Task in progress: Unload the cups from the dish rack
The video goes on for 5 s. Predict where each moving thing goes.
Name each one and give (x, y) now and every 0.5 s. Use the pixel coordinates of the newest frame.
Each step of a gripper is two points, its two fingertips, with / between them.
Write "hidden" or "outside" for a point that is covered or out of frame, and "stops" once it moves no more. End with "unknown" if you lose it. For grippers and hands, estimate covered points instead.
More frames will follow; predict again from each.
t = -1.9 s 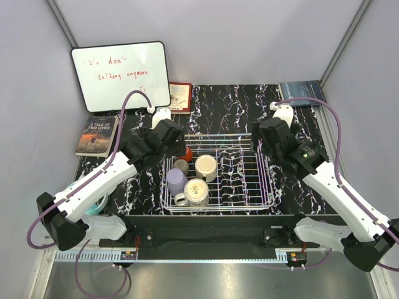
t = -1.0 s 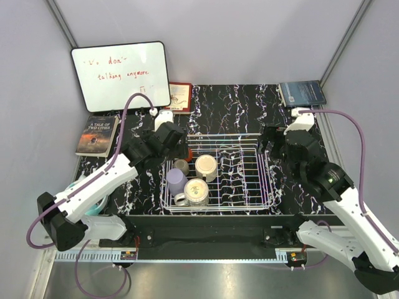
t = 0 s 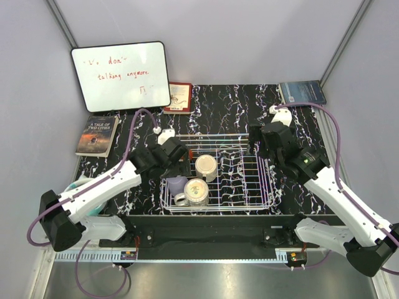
lavender plastic cup: (177, 182) (177, 182) (180, 167) (185, 147) (210, 133) (220, 129) (222, 130) (231, 133) (263, 121) (296, 114) (310, 114)
robot's left gripper: (164, 172)/(187, 170) (169, 177)/(185, 176) (170, 170)/(186, 170) (171, 140)/(188, 140) (193, 126)/(202, 125) (210, 125)/(213, 123) (214, 128)/(213, 126) (215, 129)/(217, 126) (193, 126)/(204, 118) (171, 143)/(186, 133) (163, 152)/(180, 142)
robot's right gripper: (250, 144)/(274, 145) (250, 147)/(274, 148) (250, 148)/(274, 149) (250, 138)/(274, 140) (233, 133)/(254, 134) (227, 131)/(245, 132) (228, 130)/(231, 130) (231, 132)/(232, 132) (271, 111)/(271, 111) (305, 114)/(305, 114) (305, 114)/(305, 114)

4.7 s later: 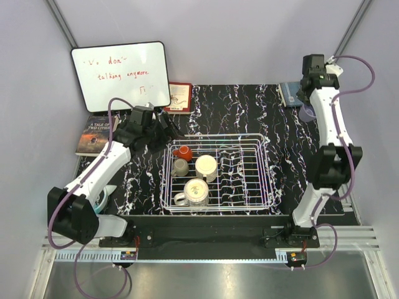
lavender plastic cup: (307, 111) (312, 116) (316, 122) (316, 123) (316, 121) stops
robot's left gripper: (167, 146)/(183, 135) (162, 154)/(179, 144) (162, 154)/(179, 146) (162, 155)/(179, 147) (162, 154)/(179, 146) (160, 153)/(179, 146) (170, 155)/(190, 155) (167, 166)/(187, 169) (166, 177)/(181, 185) (172, 187)/(188, 197) (175, 191)/(189, 202)
robot's right gripper: (307, 103)/(307, 103) (305, 115)/(305, 115) (315, 115)/(315, 116) (314, 115)/(314, 115) (308, 108)/(317, 117) (306, 77)/(320, 92) (248, 120)/(270, 128) (250, 144)/(272, 148) (248, 147)/(271, 150) (246, 150)/(268, 151) (246, 153)/(268, 154)

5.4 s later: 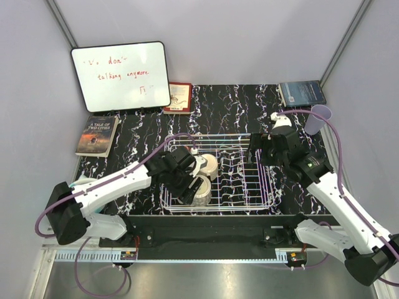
floral mug with orange interior: (198, 191) (202, 189) (208, 186) (208, 185) (207, 184) (205, 181) (201, 182) (205, 158) (211, 139) (225, 123) (232, 128)
robot's left gripper: (180, 193)/(191, 202) (187, 195)/(193, 199) (193, 201)/(197, 204) (193, 198)/(198, 202) (191, 195)/(198, 198) (198, 193)/(201, 195) (192, 193)/(196, 195) (197, 171)/(201, 173) (206, 148)/(209, 148) (226, 137)/(226, 136) (231, 145)/(230, 144)
robot's right gripper: (247, 154)/(269, 154) (248, 157)/(270, 157) (248, 158)/(270, 158) (248, 159)/(270, 159) (248, 161)/(270, 161) (248, 162)/(270, 162) (248, 162)/(270, 162) (243, 155)/(263, 159) (246, 137)/(262, 141) (244, 140)/(257, 140) (232, 130)/(244, 130)

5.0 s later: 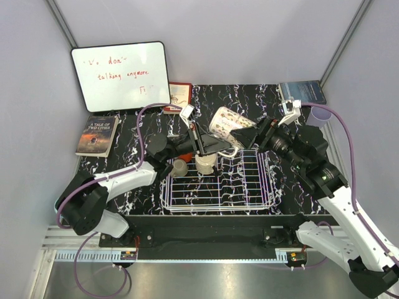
floral mug with orange interior: (232, 128) (233, 127) (238, 132) (252, 125) (259, 119) (267, 112) (266, 114) (266, 112) stops
robot's left gripper: (231, 145)/(230, 144) (235, 148)/(234, 147) (237, 150)/(236, 149) (225, 149)/(231, 146) (186, 151)/(202, 143) (178, 159)/(196, 153) (180, 161)/(198, 156) (182, 158)/(200, 154) (178, 154)/(199, 150) (189, 163)/(207, 159) (205, 174)/(217, 170)
robot's right gripper: (232, 131)/(245, 131) (230, 127)/(233, 127) (232, 129)/(233, 129) (245, 123)/(247, 123) (255, 84)/(257, 84) (266, 102)/(268, 103) (259, 108)/(261, 109) (257, 102)/(264, 105) (247, 77)/(266, 86) (245, 118)/(265, 124) (245, 125)/(266, 130)

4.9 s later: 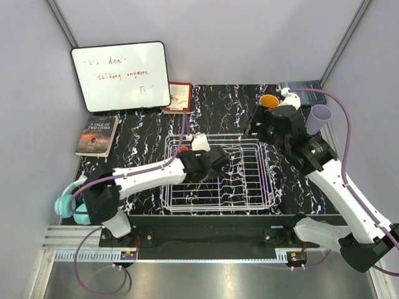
cream mug with black handle: hidden hidden hidden hidden (201, 157) (208, 164) (214, 151) (222, 144) (226, 142) (226, 139) (233, 139)
robot's left gripper: (205, 173)/(217, 170) (212, 171)/(218, 169) (207, 171)/(212, 169) (204, 170)/(206, 169) (200, 170)/(202, 170) (205, 176)/(207, 176) (213, 164)/(214, 164) (223, 158)/(223, 157) (226, 155)/(226, 155) (228, 155)/(228, 154) (234, 161)/(232, 154)
robot's right gripper: (245, 124)/(266, 129) (247, 131)/(268, 134) (245, 136)/(266, 139) (244, 139)/(265, 141) (244, 137)/(265, 140) (243, 134)/(264, 137) (240, 132)/(255, 136) (229, 136)/(242, 140) (225, 139)/(237, 143) (222, 142)/(223, 142) (227, 143)/(228, 143)

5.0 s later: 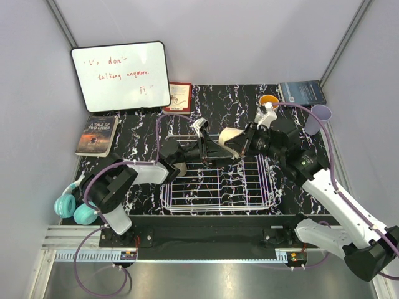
cream mug with black handle: (233, 141) (237, 101) (239, 95) (241, 108) (244, 116) (242, 116) (241, 116) (241, 116) hidden (241, 116) (241, 116)
robot's left gripper: (234, 161)/(232, 154) (222, 160)/(223, 153) (203, 165)/(218, 159) (194, 171)/(211, 167) (195, 171)/(212, 166) (196, 170)/(213, 165) (196, 168)/(214, 163) (185, 157)/(205, 154) (174, 151)/(195, 148) stops
robot's right gripper: (227, 143)/(228, 143) (232, 104)/(233, 104) (231, 95)/(232, 95) (236, 107)/(237, 107) (235, 118)/(236, 118) (233, 117)/(235, 117) (229, 115)/(239, 117) (219, 89)/(240, 93) (221, 130)/(245, 128) (229, 131)/(253, 130) (230, 139)/(254, 137)

